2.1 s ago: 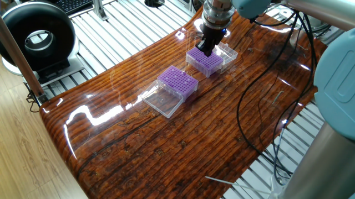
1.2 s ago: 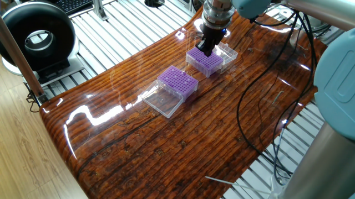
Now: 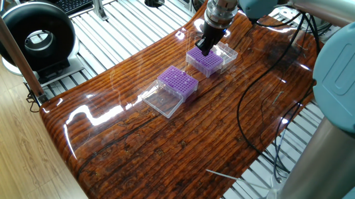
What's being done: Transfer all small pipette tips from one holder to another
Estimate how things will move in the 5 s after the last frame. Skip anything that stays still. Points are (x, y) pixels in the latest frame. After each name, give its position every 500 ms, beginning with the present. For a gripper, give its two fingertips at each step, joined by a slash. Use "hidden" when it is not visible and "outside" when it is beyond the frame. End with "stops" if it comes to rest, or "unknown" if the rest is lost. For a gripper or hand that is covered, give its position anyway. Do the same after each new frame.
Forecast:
small clear pipette tip: (206, 62) (206, 62) (206, 62) (206, 62) (206, 62) (206, 62) (206, 62) (206, 62) (207, 63) (206, 66) (196, 71)
gripper: (204, 55)/(204, 55) (205, 56)/(205, 56) (204, 57)/(204, 57) (204, 60)/(206, 59) (207, 63)/(210, 61) (208, 64)/(211, 62) (209, 64)/(213, 61) (212, 63)/(216, 60) (211, 64)/(214, 61) (200, 69)/(204, 67) (192, 72)/(196, 70)

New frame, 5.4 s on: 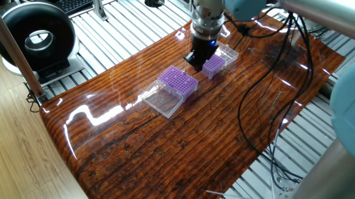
small clear pipette tip: (196, 71) (190, 74) (188, 75) (185, 77) (184, 79) stops
gripper: (195, 71)/(198, 70) (189, 74)/(193, 72) (186, 75)/(190, 73) (185, 77)/(189, 75) (185, 78)/(189, 75) stops

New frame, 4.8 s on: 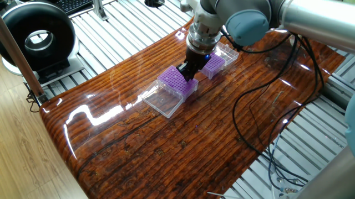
gripper: (186, 80)/(191, 78) (186, 80)/(190, 78) (186, 81)/(191, 78) (190, 78)/(190, 78) (190, 77)/(191, 76) (191, 75)/(191, 75) (192, 72)/(192, 72) (194, 69)/(194, 69) (195, 66)/(196, 66) (199, 59)/(200, 59) (204, 53)/(204, 53)

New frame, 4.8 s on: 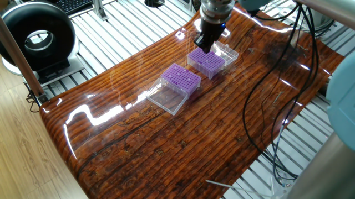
gripper: (205, 52)/(205, 52) (210, 50)/(210, 50) (213, 50)/(214, 50) (214, 51)/(215, 50) (214, 52)/(214, 52) (212, 53)/(213, 53) (212, 54)/(212, 54) (211, 54)/(211, 54) (210, 55)/(210, 55) (209, 60)/(211, 58) (209, 62)/(212, 59)

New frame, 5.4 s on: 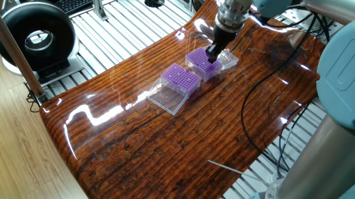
small clear pipette tip: (207, 65) (207, 65) (207, 65) (207, 65) (207, 65) (207, 65) (183, 79) (185, 81) stops
gripper: (209, 63)/(213, 60) (204, 64)/(208, 61) (198, 66)/(202, 63) (190, 70)/(194, 68) (185, 74)/(190, 72) (183, 78)/(188, 75) (184, 80)/(188, 77) stops

